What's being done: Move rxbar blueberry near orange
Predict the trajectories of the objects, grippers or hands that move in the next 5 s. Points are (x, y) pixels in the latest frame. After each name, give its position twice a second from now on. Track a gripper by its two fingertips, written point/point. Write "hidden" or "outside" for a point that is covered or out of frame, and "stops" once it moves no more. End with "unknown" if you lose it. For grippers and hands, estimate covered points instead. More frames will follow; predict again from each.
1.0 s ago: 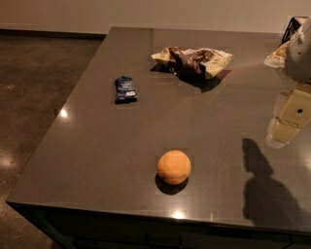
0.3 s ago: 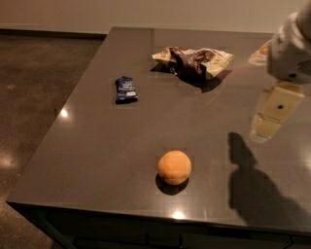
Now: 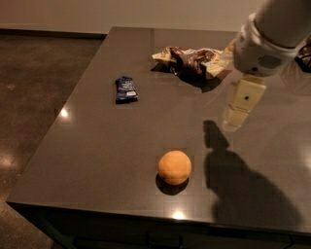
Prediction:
robot gripper: (221, 57)/(229, 129) (182, 55)/(199, 119) (148, 53)/(174, 109) (123, 61)/(163, 107) (98, 69)/(151, 105) (97, 71)/(152, 101) (97, 74)/(153, 97) (105, 82)/(147, 97) (113, 90)/(140, 97) (118, 91)/(140, 97) (123, 92)/(141, 97)

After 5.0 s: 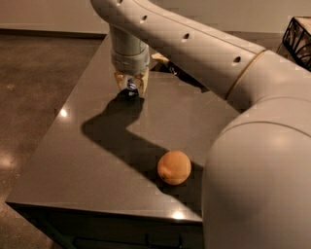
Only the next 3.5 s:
blue rxbar blueberry bar: (130, 89) (142, 89) (160, 92) (180, 100) (191, 111) (197, 122) (194, 132) (193, 137)
robot gripper: (123, 92)/(141, 97) (135, 90)/(153, 96) (153, 95)/(171, 101) (171, 101)/(191, 109) (181, 112)/(204, 119) (186, 123)/(210, 131) (183, 133)/(207, 143) (179, 134)/(208, 148)

